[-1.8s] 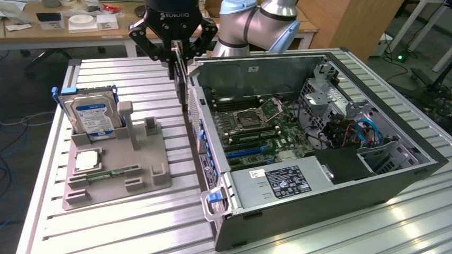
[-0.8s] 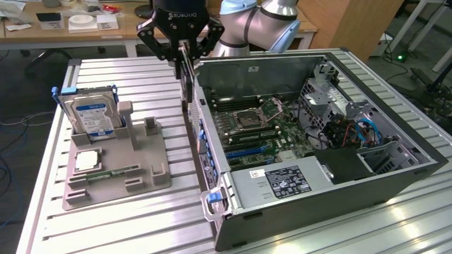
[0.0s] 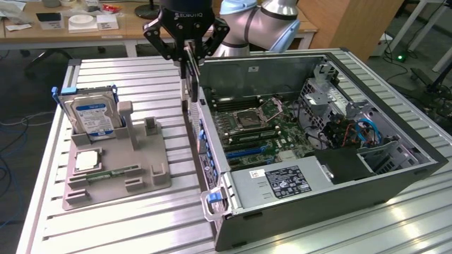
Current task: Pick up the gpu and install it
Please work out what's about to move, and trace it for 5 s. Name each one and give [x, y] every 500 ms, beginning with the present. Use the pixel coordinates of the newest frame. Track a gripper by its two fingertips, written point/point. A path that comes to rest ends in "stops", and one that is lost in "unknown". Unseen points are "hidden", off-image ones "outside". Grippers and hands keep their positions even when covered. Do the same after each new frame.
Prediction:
graphics card: [191, 71] [195, 71] [198, 70] [202, 70] [205, 70] [208, 70] [212, 69] [215, 69] [217, 69] [220, 68] [223, 68]
gripper: [194, 75]/[184, 76] [197, 75]/[187, 76] [201, 75]/[191, 76] [204, 74]/[194, 75] [207, 74]/[197, 75] [209, 74]/[200, 75] [212, 74]/[202, 75] [215, 74]/[205, 75] [217, 73]/[208, 74] [220, 73]/[211, 74] [223, 73]/[213, 74]

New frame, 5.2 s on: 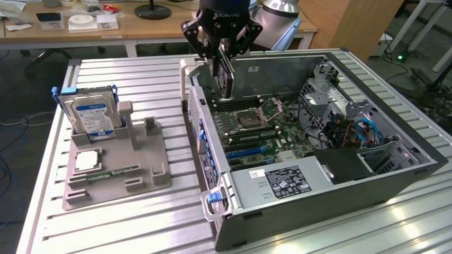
graphics card: [224, 68] [227, 68] [230, 68] [233, 68] [237, 68] [240, 68] [244, 67] [247, 67] [251, 67] [254, 66] [257, 66]
gripper: [224, 73]/[214, 74] [226, 73]/[217, 74] [229, 72]/[220, 73] [232, 72]/[223, 73] [235, 72]/[226, 73] [239, 72]/[230, 73] [242, 71]/[233, 72] [246, 71]/[237, 72] [249, 71]/[240, 72] [252, 71]/[243, 72] [255, 70]/[246, 71]

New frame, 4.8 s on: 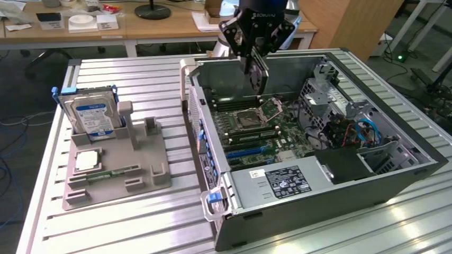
graphics card: [256, 66] [259, 66] [262, 66] [265, 66] [268, 66] [271, 65] [274, 65] [276, 64] [280, 64] [283, 64] [283, 64]
gripper: [254, 71]/[245, 71] [256, 70]/[248, 71] [259, 70]/[251, 71] [262, 70]/[253, 71] [265, 70]/[257, 71] [268, 69]/[260, 70] [271, 69]/[262, 70] [273, 69]/[265, 70] [276, 69]/[268, 70] [280, 69]/[272, 69] [280, 68]/[272, 69]

